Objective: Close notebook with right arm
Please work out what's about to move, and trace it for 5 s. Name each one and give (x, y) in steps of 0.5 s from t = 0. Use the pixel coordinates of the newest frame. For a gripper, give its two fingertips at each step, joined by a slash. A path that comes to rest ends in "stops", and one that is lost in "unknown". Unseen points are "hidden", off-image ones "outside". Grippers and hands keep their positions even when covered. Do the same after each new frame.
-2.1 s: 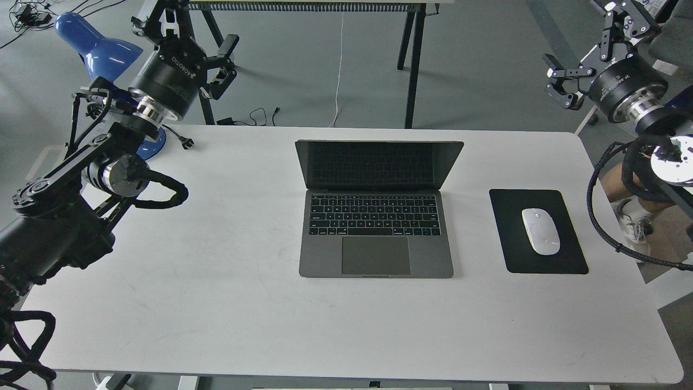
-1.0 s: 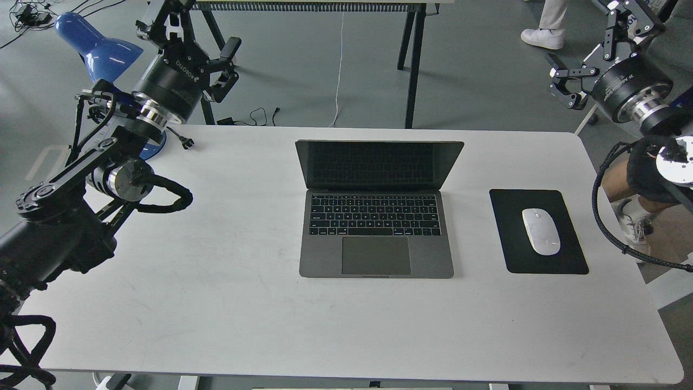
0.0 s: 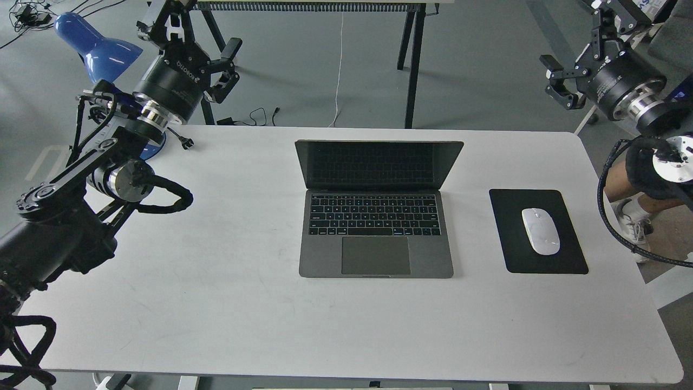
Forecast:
grey laptop: (378, 208) (378, 208) (378, 208) (378, 208) (378, 208) (378, 208) (378, 208) (378, 212) (378, 217) (378, 225) (378, 232)
robot's right gripper: outside/(546, 53) outside/(524, 53) (490, 10)/(485, 61) (454, 42)/(460, 85) (445, 53)/(455, 93) (435, 59)/(445, 99) (431, 63)/(442, 102) (422, 74)/(433, 112) (407, 94)/(422, 129) (399, 111)/(415, 145) (397, 134)/(415, 168)

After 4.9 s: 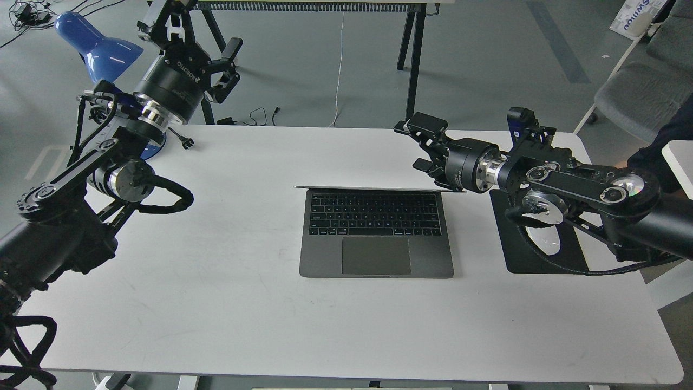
robot's right gripper: (398, 126)/(414, 160) (396, 148)/(414, 181) (393, 166)/(411, 198) (392, 177)/(410, 209) (389, 186)/(407, 218) (389, 201)/(407, 233) (392, 210)/(409, 243) (393, 221)/(410, 254) (397, 232)/(414, 266) (398, 235)/(415, 268) (398, 198)/(414, 232)

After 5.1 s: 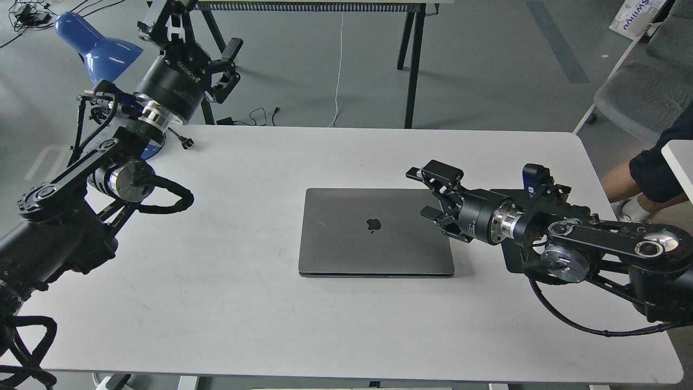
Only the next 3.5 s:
robot's right gripper: (408, 176)/(421, 212) (451, 82)/(451, 127) (522, 12)/(508, 66) outside/(539, 54) (604, 34)/(563, 83) (630, 43)/(586, 89) (633, 62)/(587, 105) (632, 67)/(586, 109)

